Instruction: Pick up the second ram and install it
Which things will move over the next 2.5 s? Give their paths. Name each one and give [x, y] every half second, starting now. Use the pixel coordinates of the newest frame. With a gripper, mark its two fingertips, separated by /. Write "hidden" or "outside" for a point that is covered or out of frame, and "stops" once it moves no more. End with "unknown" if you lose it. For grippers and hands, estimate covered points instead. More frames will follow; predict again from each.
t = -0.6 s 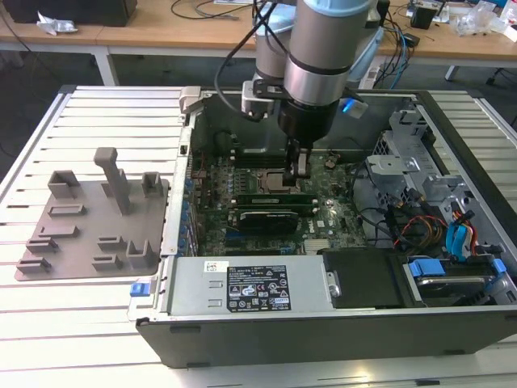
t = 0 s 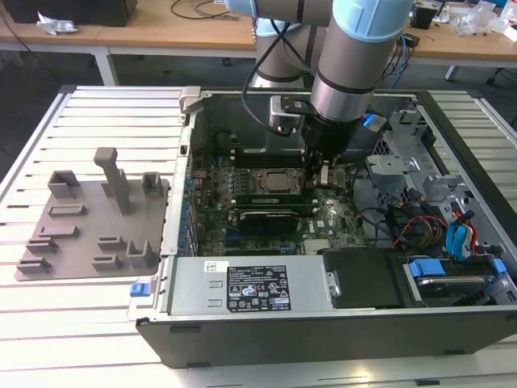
robot gripper: [308, 194]/[307, 190] [308, 195]/[307, 190] [301, 195]/[300, 191] [284, 196]/[283, 191] [266, 196]/[266, 192] [249, 197]/[249, 192]

